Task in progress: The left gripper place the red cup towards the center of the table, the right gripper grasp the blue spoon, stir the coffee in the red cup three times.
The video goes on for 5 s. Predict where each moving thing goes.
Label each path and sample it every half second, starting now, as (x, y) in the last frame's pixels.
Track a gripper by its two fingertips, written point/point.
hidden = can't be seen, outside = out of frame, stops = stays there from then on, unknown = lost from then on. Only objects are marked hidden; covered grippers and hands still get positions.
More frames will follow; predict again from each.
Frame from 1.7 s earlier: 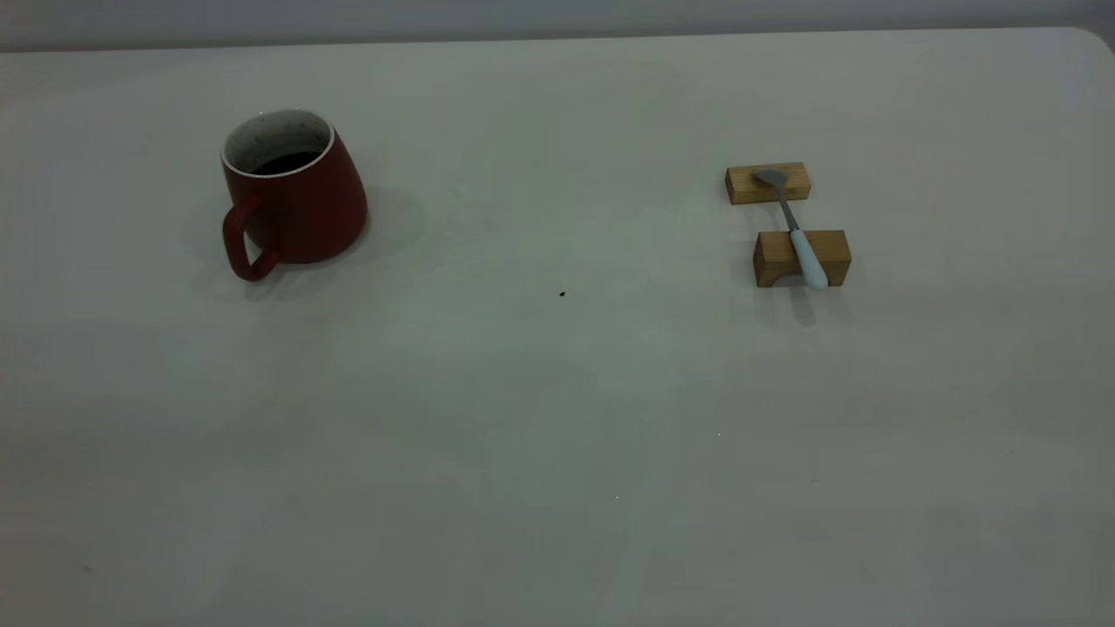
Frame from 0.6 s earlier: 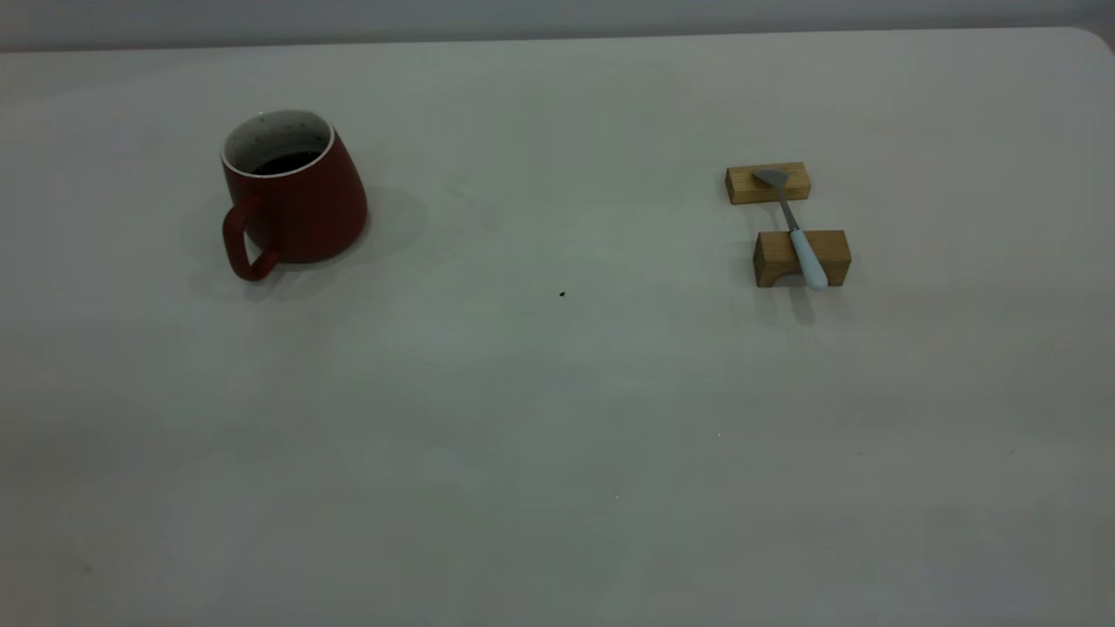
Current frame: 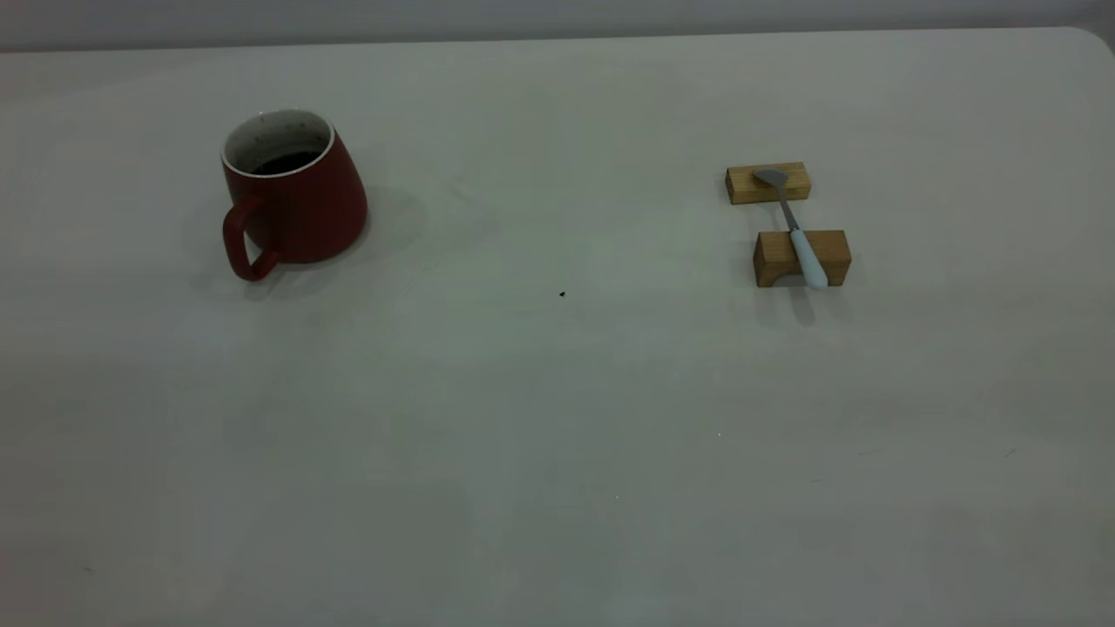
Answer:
red cup: (294, 192) (294, 192) (294, 192) (294, 192) (294, 192) (315, 188) (411, 190) (511, 195) (521, 195) stops
robot's left gripper: outside outside outside/(28, 170) (62, 86)/(94, 128) (148, 137)/(140, 187) (244, 157)/(233, 208) (364, 151)/(353, 204) (457, 163)/(453, 218) (317, 33)/(328, 81) outside outside

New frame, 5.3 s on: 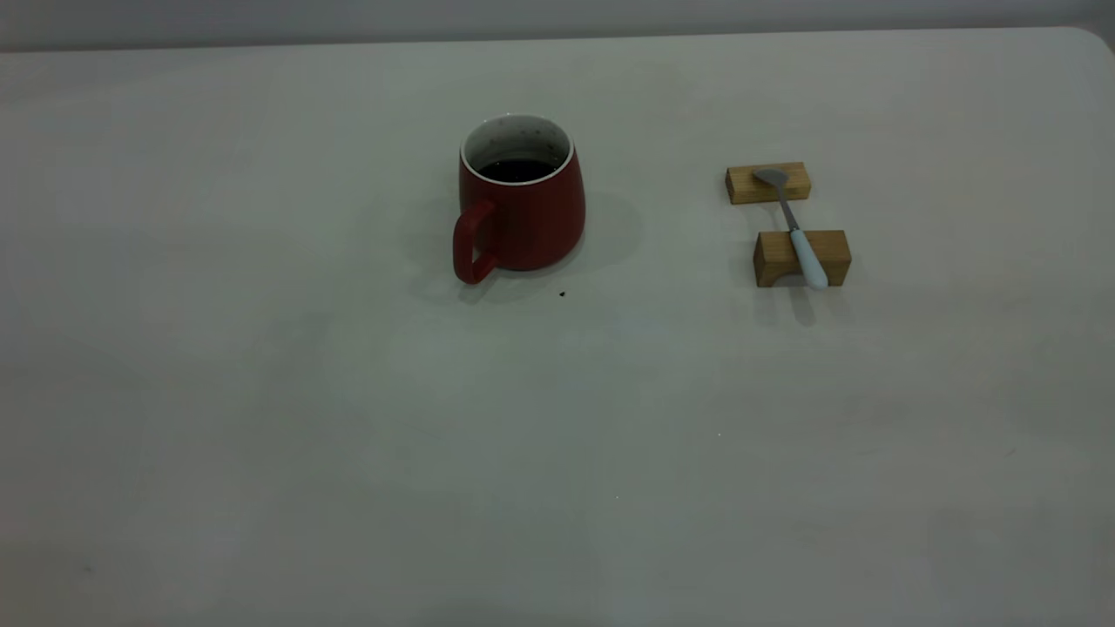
blue-handled spoon: (794, 228) (794, 228) (794, 228) (794, 228) (794, 228) (794, 228) (794, 228) (794, 228) (791, 225) (752, 184) (713, 144)
robot's right gripper: outside outside outside outside outside (851, 172)/(925, 180) (769, 220)/(841, 219) (777, 264)/(846, 258) (777, 292)/(844, 286) (789, 298)/(836, 294) (825, 266)/(842, 264)

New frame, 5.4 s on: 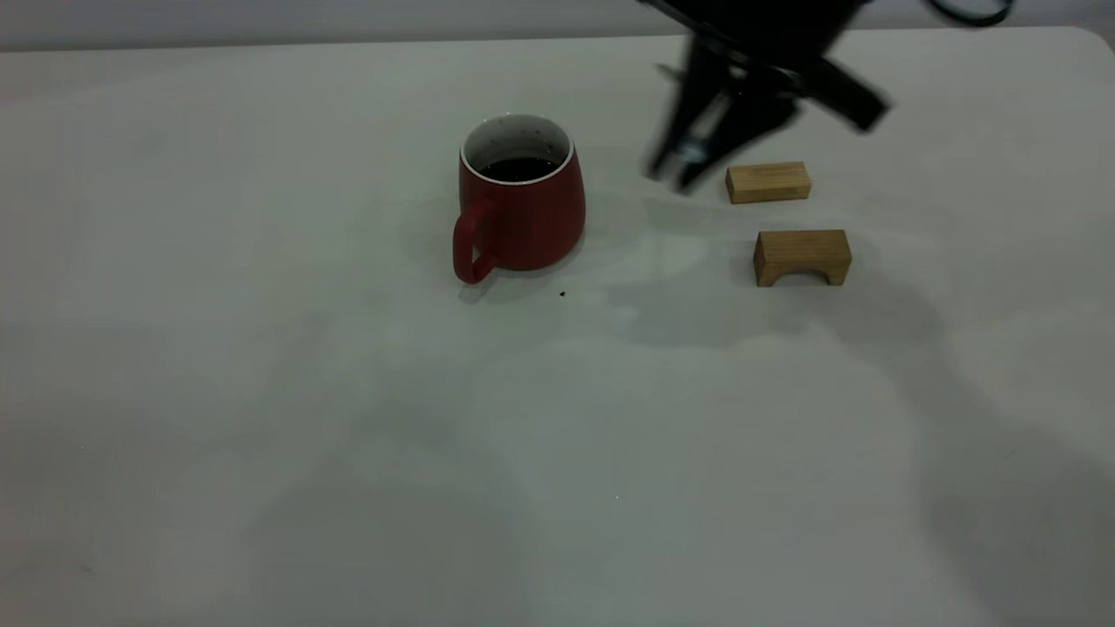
blue-handled spoon: (685, 115) (596, 71) (507, 28) (499, 81) (491, 134) (505, 139) (513, 123) (514, 130) (515, 145) (516, 160) (523, 176)
robot's right gripper: (672, 170)/(690, 179) outside/(481, 4) outside (472, 66)/(471, 79) (426, 74)/(425, 88) (484, 64)/(483, 77) (439, 53)/(438, 67) (450, 82)/(449, 96) (469, 59)/(468, 72) (465, 93)/(463, 106) (470, 140)/(478, 178)

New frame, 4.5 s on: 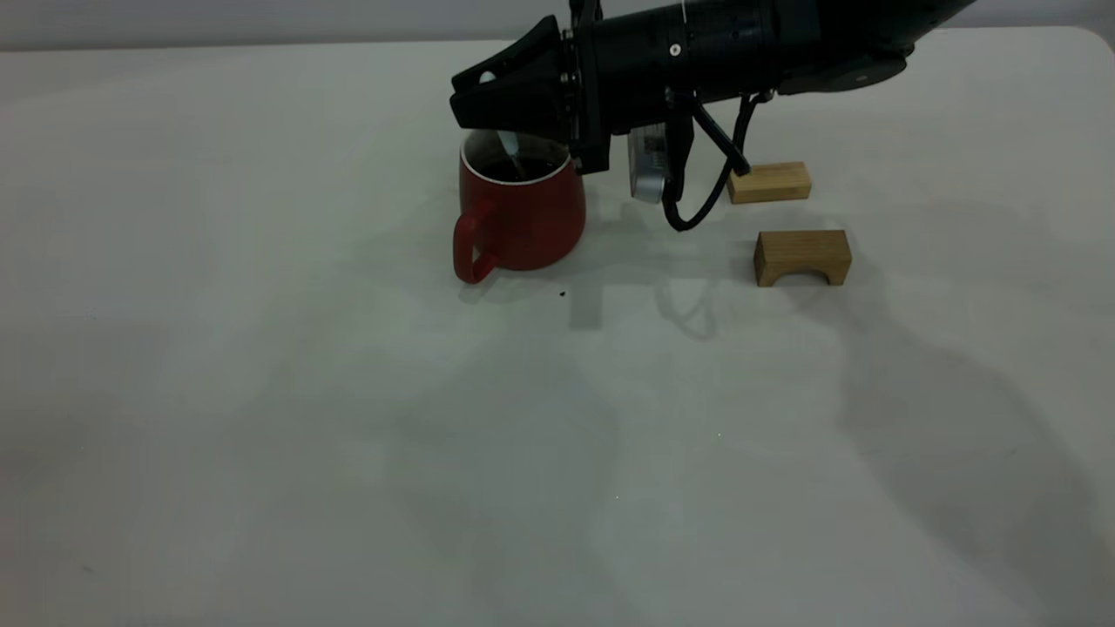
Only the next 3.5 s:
blue-handled spoon: (516, 160) (524, 177) (529, 190) stops
robot's right gripper: (464, 94)/(463, 106) (470, 143)/(480, 183) (546, 174)/(595, 217) (745, 16)/(808, 26) outside outside outside outside

